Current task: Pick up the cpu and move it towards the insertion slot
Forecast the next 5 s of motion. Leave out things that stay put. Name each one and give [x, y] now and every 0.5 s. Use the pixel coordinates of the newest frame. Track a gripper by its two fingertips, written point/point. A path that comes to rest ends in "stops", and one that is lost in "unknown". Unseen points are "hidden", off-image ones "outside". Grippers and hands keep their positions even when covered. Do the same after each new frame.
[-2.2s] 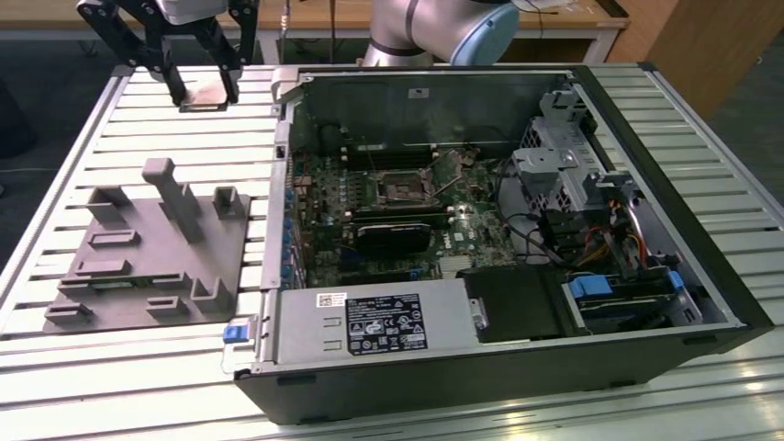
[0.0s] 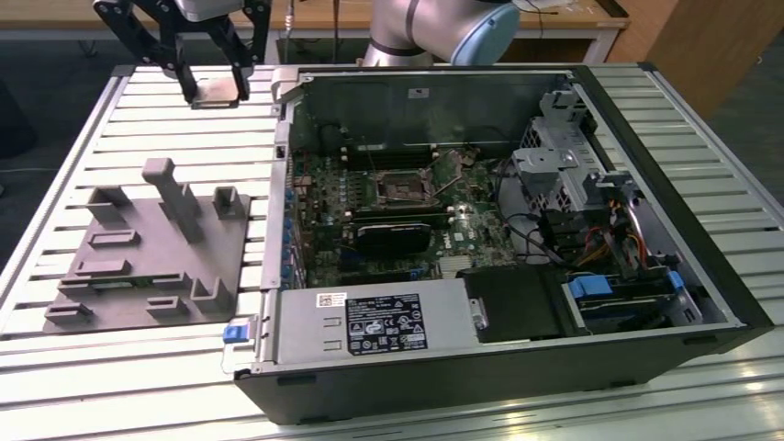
silver square cpu: [216, 92] [219, 91] [222, 91] [225, 90] [228, 89] [231, 88] [235, 88] [238, 87] [242, 86] [245, 85] [248, 85]
gripper: [248, 112]/[203, 114] [250, 112]/[206, 113] [253, 111]/[209, 112] [255, 110]/[212, 112] [258, 109]/[214, 111] [261, 109]/[218, 110] [264, 108]/[221, 109] [268, 107]/[225, 109] [271, 106]/[228, 108] [274, 106]/[231, 107] [277, 105]/[234, 106]

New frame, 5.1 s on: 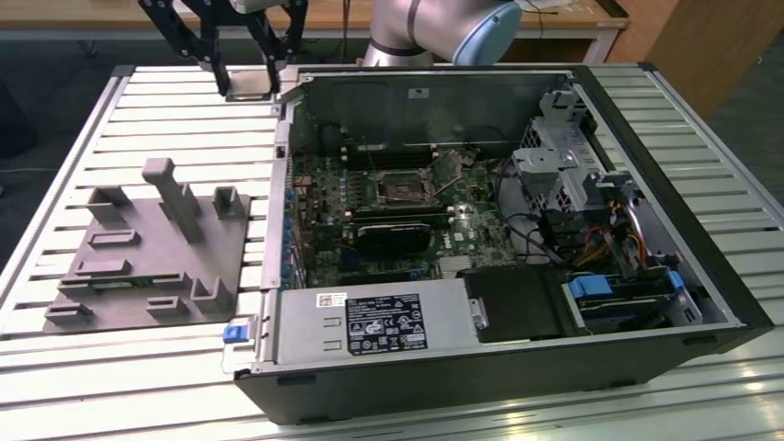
silver square cpu: [249, 85] [255, 83] [260, 82] [266, 81] [272, 80] [280, 79] [289, 78] [297, 78] [304, 77] [311, 77] [317, 77]
gripper: [278, 105]/[235, 106] [282, 104]/[239, 105] [286, 103]/[243, 104] [292, 101]/[250, 102] [299, 99]/[257, 100] [307, 98]/[266, 99] [315, 97]/[274, 98] [323, 97]/[282, 98] [330, 96]/[289, 97] [336, 96]/[296, 97] [342, 95]/[302, 96]

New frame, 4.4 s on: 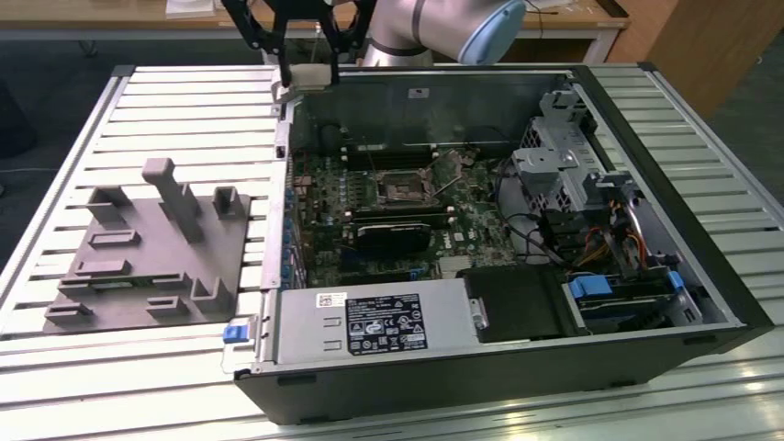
silver square cpu: [310, 77] [316, 77] [323, 77] [330, 76] [338, 75] [347, 75] [356, 74] [365, 73] [373, 73] [382, 72] [390, 71]
gripper: [335, 96]/[294, 97] [341, 95]/[300, 97] [346, 95]/[306, 96] [352, 94]/[312, 95] [358, 94]/[318, 95] [367, 93]/[327, 94] [376, 91]/[337, 93] [387, 90]/[348, 91] [395, 89]/[356, 90] [402, 88]/[364, 90] [409, 88]/[371, 89]

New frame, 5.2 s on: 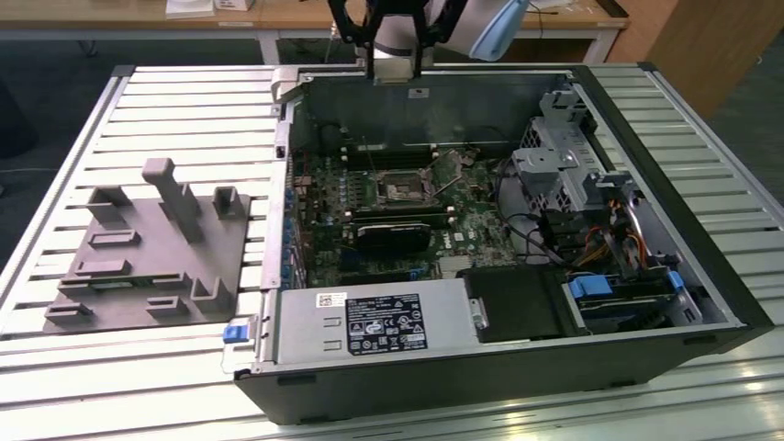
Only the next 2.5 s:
silver square cpu: [393, 71] [400, 70] [407, 70] [410, 70] stops
gripper: [412, 88]/[374, 89] [418, 88]/[380, 89] [425, 87]/[387, 89] [430, 87]/[392, 88] stops

